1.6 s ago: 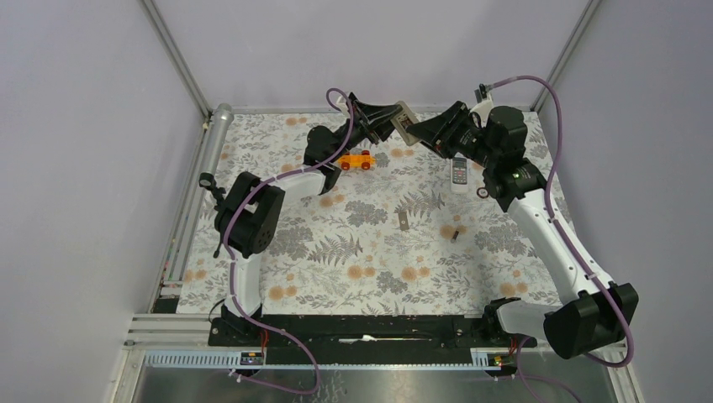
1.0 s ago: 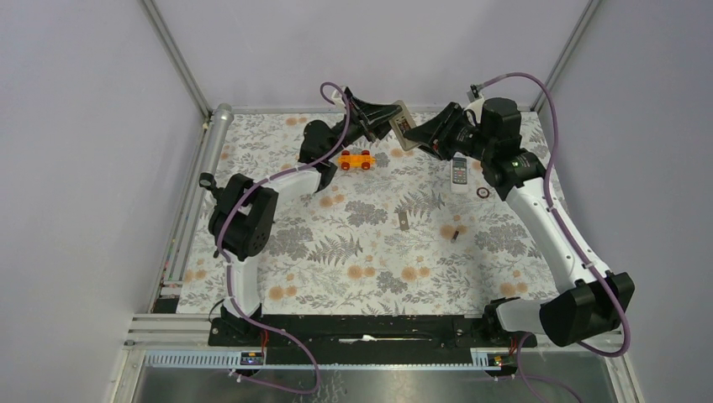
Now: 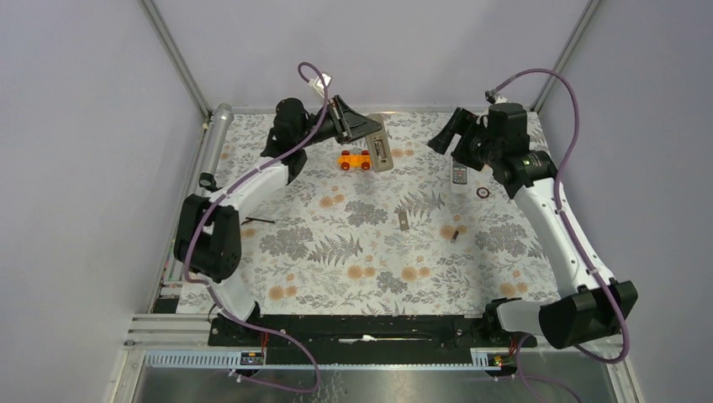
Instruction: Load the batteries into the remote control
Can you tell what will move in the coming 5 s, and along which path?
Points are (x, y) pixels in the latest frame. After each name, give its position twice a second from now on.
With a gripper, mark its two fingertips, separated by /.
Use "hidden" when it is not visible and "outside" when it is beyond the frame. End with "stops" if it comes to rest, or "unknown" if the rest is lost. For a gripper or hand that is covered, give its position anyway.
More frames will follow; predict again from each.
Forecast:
beige remote control: (379, 143) (369, 154) (360, 166) (359, 163) (354, 160) (353, 156) (351, 152) (349, 149) (344, 147) stops
small black battery: (455, 235) (455, 235) (455, 235) (455, 235) (455, 235) (455, 235) hidden hidden (413, 204) (413, 204) hidden
robot's left gripper: (380, 127)/(382, 125) (370, 148)/(372, 149) (366, 150)/(369, 151) (363, 147)/(366, 148) (358, 144)/(361, 146) (356, 139)/(358, 140) (354, 135)/(355, 136) (351, 132)/(352, 133) (346, 129)/(347, 130) stops
robot's right gripper: (430, 143)/(453, 153) (444, 221)/(471, 232) (458, 228)/(471, 234) (470, 217)/(484, 219) (459, 232)/(469, 230) (452, 242)/(462, 239) (437, 239)/(448, 236) (423, 225)/(439, 219) (409, 208)/(422, 198) (405, 203)/(413, 195) (405, 206)/(413, 198)

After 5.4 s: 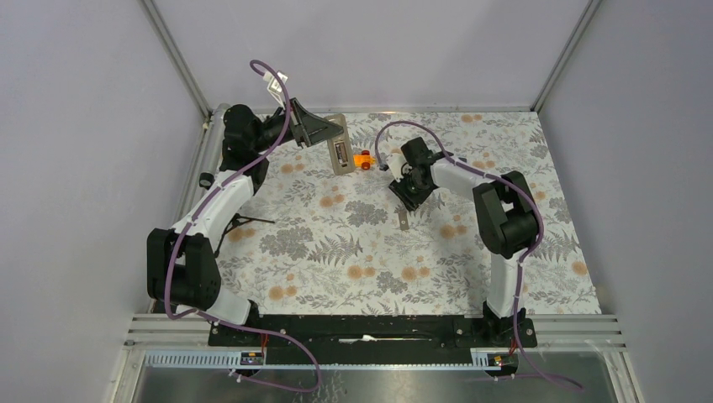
beige remote control: (340, 144) (339, 145) (367, 156) (373, 153) (378, 151) (379, 151) (379, 151) (379, 150) (377, 148) (373, 143) (367, 138)
robot's left gripper: (341, 126)/(342, 127) (341, 127)/(342, 127) (368, 139)/(370, 138) (374, 139)/(376, 136) (377, 137)/(378, 133) (378, 138)/(379, 135) (378, 136)/(379, 133) (378, 136)/(379, 132) (375, 135)/(377, 132) (368, 125)/(369, 122) (363, 124)/(364, 122)
robot's right gripper: (409, 210)/(416, 203) (415, 203)/(416, 202) (421, 174)/(423, 174) (396, 142)/(397, 142) (379, 145)/(381, 145) (379, 140)/(383, 139) (379, 146)/(382, 145) (377, 146)/(382, 145) (368, 143)/(395, 141) (390, 124)/(402, 140) (425, 124)/(452, 132)

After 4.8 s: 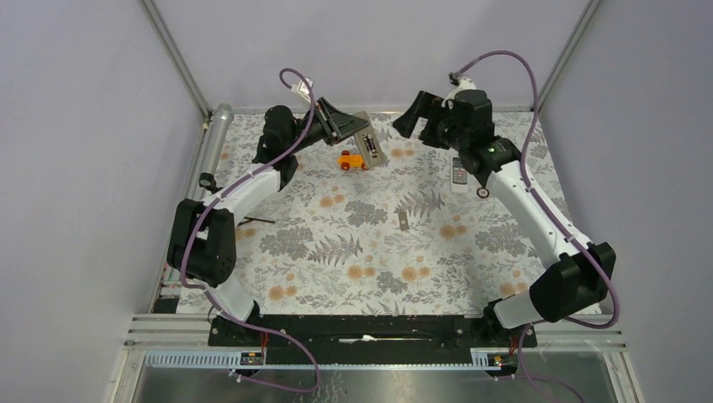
beige remote control: (369, 139) (363, 137) (367, 136) (370, 135) (371, 137) (371, 137) (371, 131) (366, 129) (355, 128) (346, 130) (346, 135)
small black battery: (372, 145) (367, 143) (370, 142) (374, 142) (374, 143) (374, 143) (374, 138) (369, 136) (358, 135) (349, 137) (350, 142)
robot's left gripper: (365, 123)/(367, 121) (360, 122)/(362, 120) (365, 121)/(367, 118) (368, 118)/(370, 116) (369, 122)/(370, 120) (370, 121)/(370, 118) (369, 115)/(369, 110) (368, 112)/(367, 107) (355, 109)/(356, 107) (346, 112)/(347, 112) (348, 119)/(348, 119)
robot's right gripper: (396, 123)/(422, 131) (411, 126)/(432, 136) (370, 127)/(378, 146) (367, 124)/(370, 144) (366, 130)/(368, 143) (366, 129)/(368, 140) (366, 124)/(369, 131) (365, 122)/(372, 133) (384, 123)/(396, 133) (389, 172)/(410, 176) (363, 132)/(374, 129)

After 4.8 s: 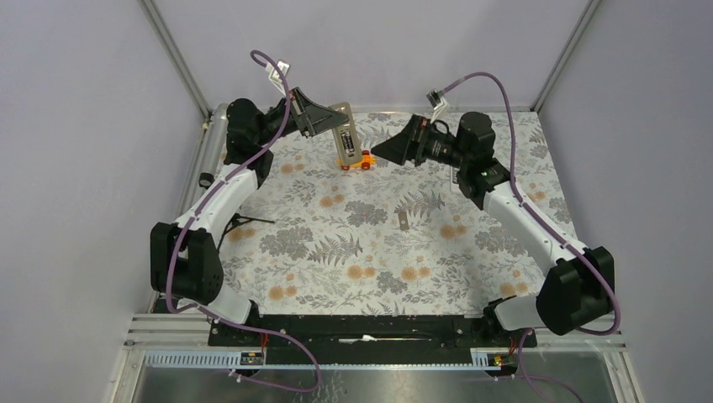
beige remote control: (345, 134) (349, 139) (349, 139) (347, 136) (342, 139) (331, 138) (326, 140) (323, 145) stops
small black battery: (349, 140) (352, 146) (352, 146) (351, 143) (345, 146) (334, 145) (329, 147) (326, 151) stops
robot's left gripper: (347, 115)/(347, 115) (350, 120)/(350, 120) (350, 121)/(350, 121) (349, 117)/(349, 116) (343, 121)/(344, 120) (329, 123)/(332, 121) (324, 124)/(327, 122) (320, 128)/(323, 127) stops
robot's right gripper: (371, 149)/(384, 148) (347, 135)/(356, 133) (348, 137)/(353, 135) (343, 137)/(358, 130) (364, 125)/(383, 124) (389, 217)/(411, 215) (400, 197)/(410, 202) (399, 207)/(407, 213) stops

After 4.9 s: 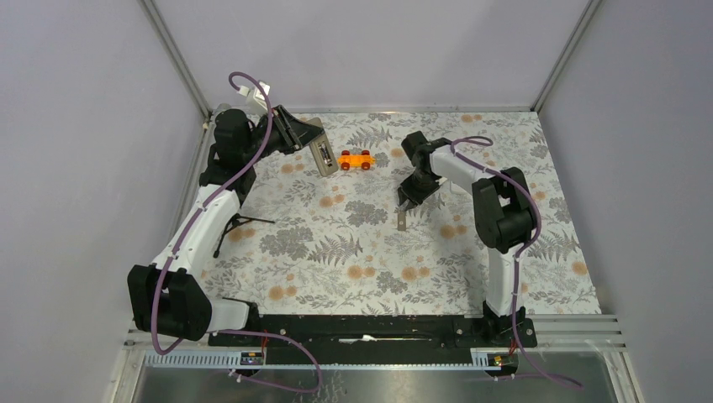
beige remote control: (322, 147) (321, 149) (320, 149) (319, 149) (316, 148) (312, 143) (311, 139) (312, 135) (312, 135) (312, 135) (300, 134)
small black battery: (325, 154) (324, 155) (323, 156) (322, 156) (319, 154) (315, 150) (315, 145) (315, 141) (315, 140) (315, 140) (304, 139)
beige battery cover: (401, 220) (401, 220) (397, 213) (393, 203) (372, 192) (351, 189) (348, 193) (349, 198) (314, 197) (257, 194) (243, 194)
robot's left gripper: (319, 130)/(322, 129) (319, 132)/(322, 131) (318, 132)/(322, 131) (317, 132)/(321, 131) (313, 132)/(316, 130) (307, 126)/(311, 125) (307, 122)/(311, 121) (308, 118)/(312, 116) (308, 118)/(312, 116) (308, 117)/(312, 116) (289, 113)/(294, 112)
robot's right gripper: (403, 205)/(407, 209) (400, 209)/(406, 215) (400, 210)/(404, 214) (399, 206)/(399, 206) (363, 177)/(363, 177) (347, 181)/(347, 181) (345, 186)/(345, 186) (349, 191)/(349, 191) (364, 192)/(364, 192) (381, 186)/(386, 190) (343, 182)/(354, 182)

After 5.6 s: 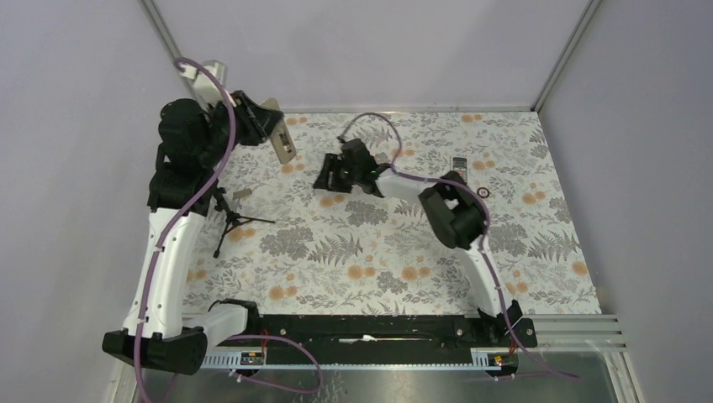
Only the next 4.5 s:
beige remote control: (278, 131) (326, 167) (373, 203) (401, 226) stops
small black battery: (283, 138) (330, 173) (376, 208) (404, 229) stops
robot's left gripper: (276, 112)/(282, 112) (377, 192)/(381, 192) (404, 213)/(409, 211) (389, 213)/(406, 207) (320, 196)/(349, 187) (258, 194)/(278, 187) (252, 196)/(268, 190) (245, 192)/(262, 185) (241, 194)/(255, 187) (248, 192)/(255, 187)
robot's right gripper: (315, 184)/(328, 187) (424, 157)/(440, 165) (446, 193)/(462, 203) (443, 198)/(458, 207) (441, 198)/(456, 207) (444, 196)/(459, 206) (442, 198)/(456, 208) stops

